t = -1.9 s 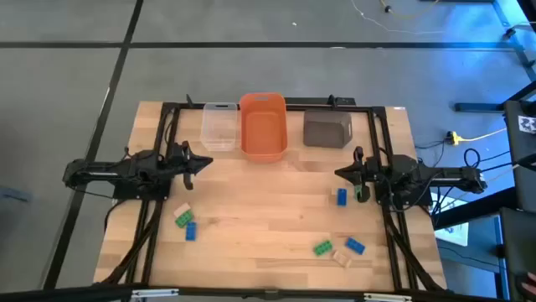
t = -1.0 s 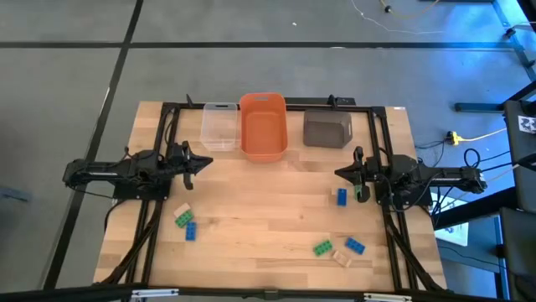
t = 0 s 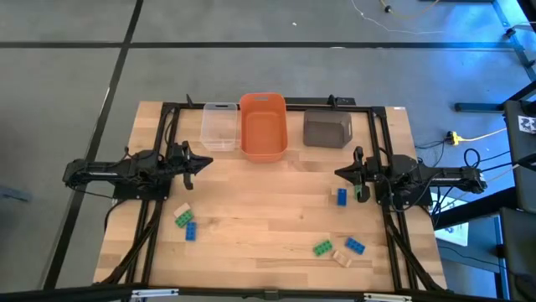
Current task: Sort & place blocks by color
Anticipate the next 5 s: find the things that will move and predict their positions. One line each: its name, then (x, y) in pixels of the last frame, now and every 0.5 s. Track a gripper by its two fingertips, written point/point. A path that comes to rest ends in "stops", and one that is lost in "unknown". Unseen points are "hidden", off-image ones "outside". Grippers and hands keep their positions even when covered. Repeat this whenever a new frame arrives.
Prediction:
robot's right gripper: (335, 173)/(335, 172) (335, 173)/(335, 172) (335, 173)/(335, 172) (335, 173)/(335, 172) (335, 173)/(335, 172) (335, 173)/(335, 172) (335, 172)/(335, 171) (388, 137)/(387, 136) (351, 128)/(353, 123) (344, 157)/(358, 157) (342, 177)/(356, 178)

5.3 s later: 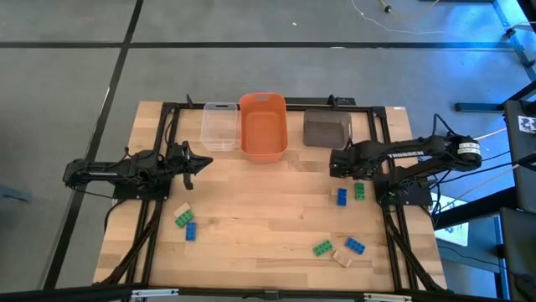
wooden block: hidden hidden hidden hidden (282, 156) (282, 156) (271, 158) (260, 160) stops
robot's left gripper: (213, 160)/(213, 160) (213, 160)/(213, 160) (213, 160)/(213, 160) (212, 157)/(212, 157) (211, 155)/(211, 155) (211, 151)/(210, 155) (242, 150)/(241, 163) (260, 154)/(260, 167) (261, 157)/(260, 170) (263, 161)/(262, 170) (261, 163)/(260, 170)
robot's right gripper: (345, 176)/(359, 178) (346, 177)/(353, 177) (305, 161)/(309, 158) (281, 159)/(282, 154) (281, 162)/(281, 157) (281, 162)/(282, 157) (267, 164)/(268, 158) (260, 170)/(260, 162) (260, 169)/(260, 161) (259, 171)/(259, 163) (259, 174)/(260, 161)

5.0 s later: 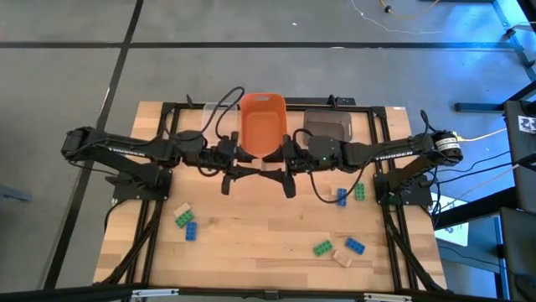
wooden block: (257, 164) (238, 156) (226, 154) (224, 154) (224, 154) (224, 152) (219, 132) hidden hidden hidden (219, 134)
robot's left gripper: (261, 163)/(260, 170) (240, 153)/(240, 160) (227, 150)/(227, 157) (224, 149)/(224, 156) (224, 149)/(224, 155) (224, 149)/(224, 156) (220, 128)/(223, 133) (214, 113)/(218, 117) (219, 127)/(222, 131) (220, 126)/(223, 133) (224, 108)/(230, 117)
robot's right gripper: (259, 174)/(260, 161) (282, 170)/(285, 153) (294, 175)/(297, 157) (310, 173)/(314, 157) (308, 164)/(308, 150) stops

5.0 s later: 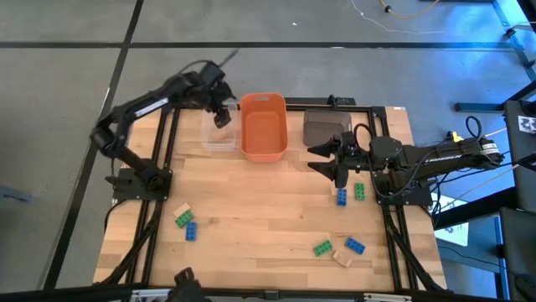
blue toy brick: (342, 197) (342, 197) (342, 197) (342, 197) (342, 197) (342, 197) hidden hidden (342, 197) (323, 181) (300, 161)
robot's left gripper: (224, 108)/(230, 117) (222, 117)/(223, 128) (217, 145)/(216, 156) (217, 144)/(216, 157) (217, 144)/(216, 157) (217, 144)/(216, 157) (217, 144)/(216, 156) (217, 142)/(216, 155) stops
robot's right gripper: (308, 164)/(308, 150) (308, 165)/(308, 150) (308, 165)/(308, 149) (308, 165)/(308, 149) (308, 165)/(308, 149) (307, 184)/(307, 175) (335, 211)/(352, 205) (338, 200)/(356, 200) (335, 198)/(351, 200) (333, 197)/(340, 196) (299, 166)/(300, 161)

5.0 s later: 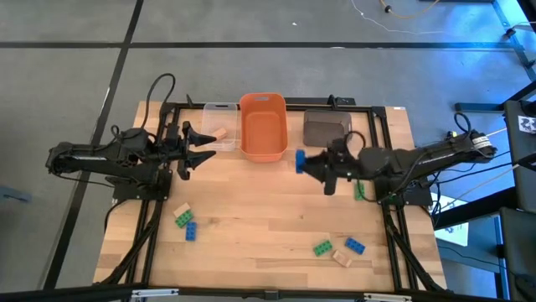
blue toy brick: (300, 161) (300, 143) (300, 133) hidden hidden hidden (318, 132) stops
robot's right gripper: (299, 166)/(300, 161) (300, 162)/(299, 155) (312, 120)/(318, 116) (323, 130)/(329, 128) (319, 133)/(328, 132) (316, 132)/(329, 130) (312, 127)/(323, 121) (312, 150)/(312, 137) (311, 150)/(312, 139) (318, 184)/(329, 178) (348, 190)/(364, 186)

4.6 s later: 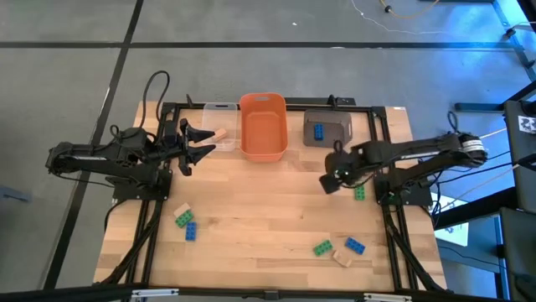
green toy brick: (359, 191) (359, 191) (359, 191) (353, 190) hidden hidden (303, 161) (299, 164) (290, 167) (266, 137) (267, 138)
robot's right gripper: (331, 188)/(344, 182) (351, 191)/(367, 188) (352, 191)/(367, 191) (343, 190)/(356, 192) (335, 188)/(342, 188) (302, 166)/(305, 162) (300, 164)/(300, 158) (300, 165)/(300, 160) (286, 169)/(288, 164) (263, 141)/(268, 136) (264, 142)/(270, 138)

